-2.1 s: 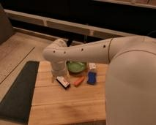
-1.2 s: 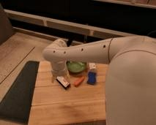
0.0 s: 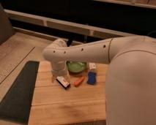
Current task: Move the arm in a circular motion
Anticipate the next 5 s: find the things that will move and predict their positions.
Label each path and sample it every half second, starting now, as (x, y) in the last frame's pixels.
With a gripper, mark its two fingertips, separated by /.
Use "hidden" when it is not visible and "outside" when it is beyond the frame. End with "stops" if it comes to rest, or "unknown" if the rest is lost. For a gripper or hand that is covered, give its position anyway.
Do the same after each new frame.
robot's right gripper: (54, 82)/(69, 80) (54, 82)/(69, 80) (56, 82)/(71, 81) (64, 82)/(79, 83) (77, 80)/(92, 83) (89, 78)/(103, 83) (99, 71)/(112, 76) (98, 61)/(111, 64) (88, 56)/(100, 57) (70, 55)/(82, 54) (52, 63)/(64, 59)

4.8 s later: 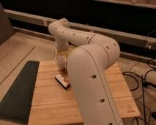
robot's right gripper: (58, 59)/(71, 56) (46, 71)/(59, 66) (50, 83)/(64, 77) (63, 86)/(78, 84) (82, 87)/(98, 90) (102, 81)/(117, 87) (110, 67)/(125, 71) (99, 55)/(112, 57) (81, 51)/(94, 50) (59, 55)/(71, 52) (49, 68)/(62, 62)

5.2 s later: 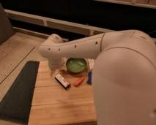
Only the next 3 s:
robot's right gripper: (52, 76)/(65, 69) (65, 89)/(79, 85) (87, 89)/(103, 90) (107, 86)/(122, 91) (114, 71)/(129, 77) (103, 58)/(117, 62) (84, 52)/(97, 52)

